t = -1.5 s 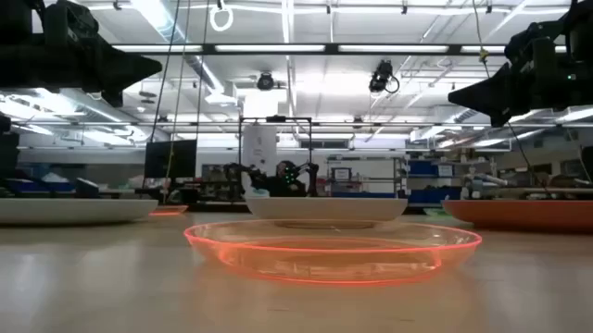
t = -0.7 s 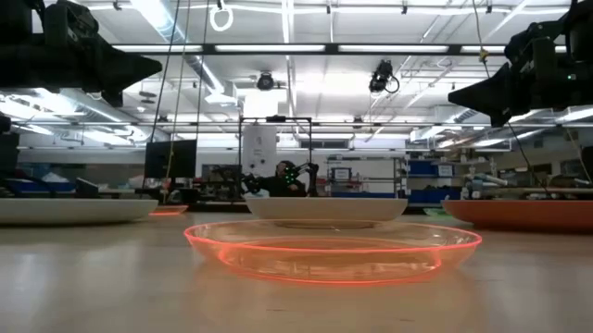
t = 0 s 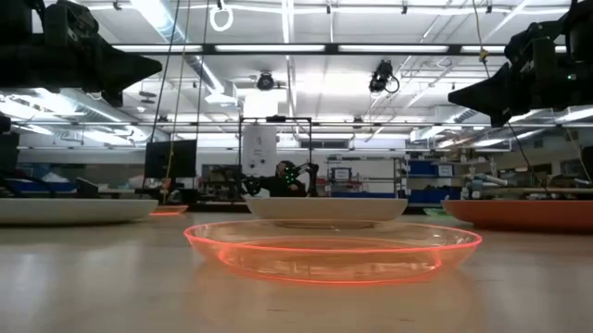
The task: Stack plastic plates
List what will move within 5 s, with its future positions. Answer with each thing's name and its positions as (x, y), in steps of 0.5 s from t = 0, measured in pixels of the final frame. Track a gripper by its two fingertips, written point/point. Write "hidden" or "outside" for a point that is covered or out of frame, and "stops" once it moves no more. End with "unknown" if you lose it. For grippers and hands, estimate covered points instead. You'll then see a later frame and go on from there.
translucent green plastic plate: (461, 214) (461, 214) (461, 214) (461, 214) (461, 214) (461, 214) (461, 214) (462, 214) (462, 214) (457, 188) (317, 112)
robot's right gripper: (448, 98)/(448, 99) (448, 98)/(448, 99) (447, 78)/(447, 79) (443, 45)/(443, 47) (366, 79)/(367, 82) (357, 142)/(363, 142) (434, 200)/(440, 195) (455, 217)/(460, 211) (454, 216)/(455, 216) (456, 188)/(456, 188) (381, 100)/(381, 100)

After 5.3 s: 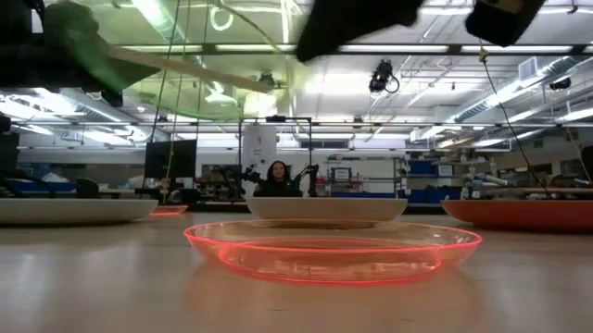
translucent green plastic plate: (181, 51) (60, 135) (55, 206) (49, 218) (59, 231) (62, 235) stops
robot's left gripper: (161, 68)/(160, 67) (161, 68)/(160, 67) (161, 68)/(160, 67) (161, 68)/(160, 67) (158, 45)/(157, 43) (163, 12)/(162, 10) (168, 122)/(160, 106) (151, 159)/(141, 144) (178, 188)/(168, 175) (146, 206)/(129, 196) (149, 215)/(135, 209)
robot's right gripper: (295, 55)/(294, 55) (160, 149)/(159, 149) (172, 206)/(169, 204) (156, 208)/(151, 203) (164, 219)/(151, 209) (229, 138)/(216, 130) (384, 36)/(378, 37) (407, 8)/(401, 12) outside outside outside

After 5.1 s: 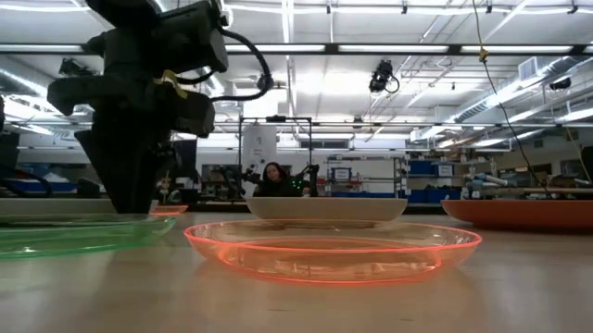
translucent green plastic plate: (63, 235) (44, 216) (24, 198) (5, 179) hidden hidden hidden hidden hidden hidden hidden
robot's left gripper: (143, 221)/(129, 215) (132, 234)/(114, 233) (118, 233)/(118, 233) (42, 151)/(40, 150) outside outside outside outside outside outside (271, 3)/outside
robot's right gripper: outside outside outside (386, 0)/(382, 5) (382, 22)/(379, 26) (369, 31)/(367, 34) (365, 28)/(363, 31) (365, 27)/(363, 31) (368, 31)/(365, 35) (366, 33)/(363, 37) (452, 23)/(444, 38)

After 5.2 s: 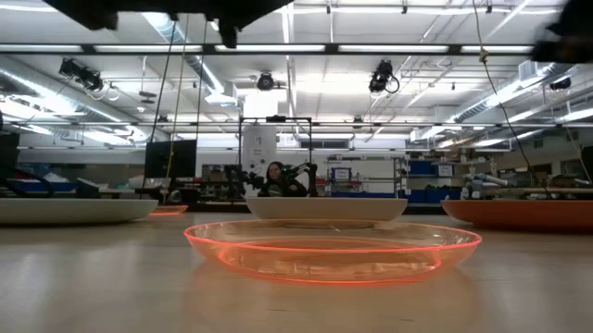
translucent green plastic plate: hidden hidden hidden hidden hidden (556, 28) (470, 9) (449, 25) (454, 32) (447, 46) (440, 60)
robot's left gripper: outside (304, 6)/outside (304, 22)/(306, 10) (303, 7)/outside (290, 10)/outside (286, 18)/(280, 9) (321, 27)/(320, 44) (384, 25)/(380, 65) (389, 19)/(380, 67) (388, 28)/(380, 69) (393, 43)/(379, 75)
robot's right gripper: outside outside outside outside outside (535, 74)/(535, 74) (454, 61)/(454, 61) (459, 84)/(459, 84) (451, 78)/(451, 78) (442, 90)/(442, 90) (442, 99)/(442, 99)

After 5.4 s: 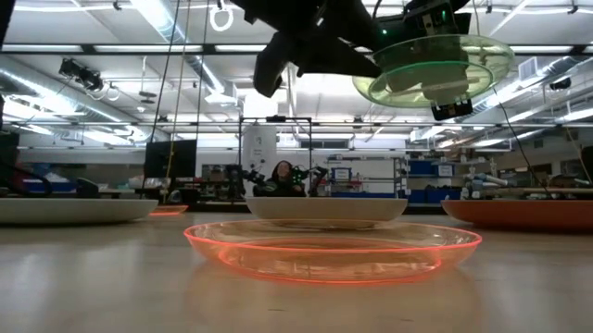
translucent green plastic plate: (434, 71) (430, 74) (429, 70) (430, 71) (420, 68) (296, 31) hidden hidden hidden hidden hidden
robot's left gripper: (389, 51)/(378, 73) (383, 69)/(376, 80) (381, 72)/(381, 73) (380, 72)/(379, 72) (374, 64)/(374, 65) (239, 1)/(239, 1) outside outside outside outside outside
robot's right gripper: (441, 102)/(442, 103) (439, 103)/(439, 104) (435, 103)/(435, 103) (424, 97)/(427, 109) (440, 71)/(444, 88) (454, 38)/(457, 53) (392, 53)/(394, 70) (361, 67)/(365, 83) (350, 16)/(354, 34) outside/(353, 17) (328, 28)/(335, 46)

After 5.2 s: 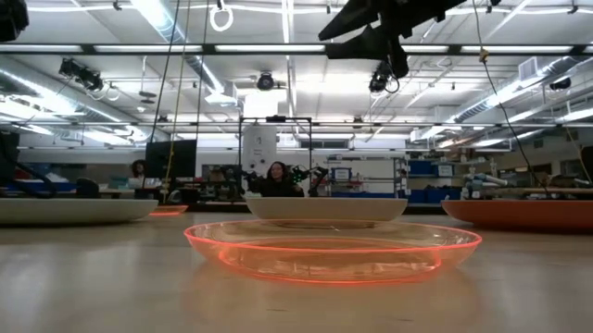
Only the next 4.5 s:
robot's right gripper: (320, 38)/(327, 56) (318, 33)/(325, 51) (317, 32)/(325, 50) (314, 52)/(321, 67) (300, 92)/(306, 104) (303, 18)/(294, 32) (375, 48)/(338, 60) (569, 153)/(455, 147) (472, 236)/(419, 211) (461, 268)/(434, 254)

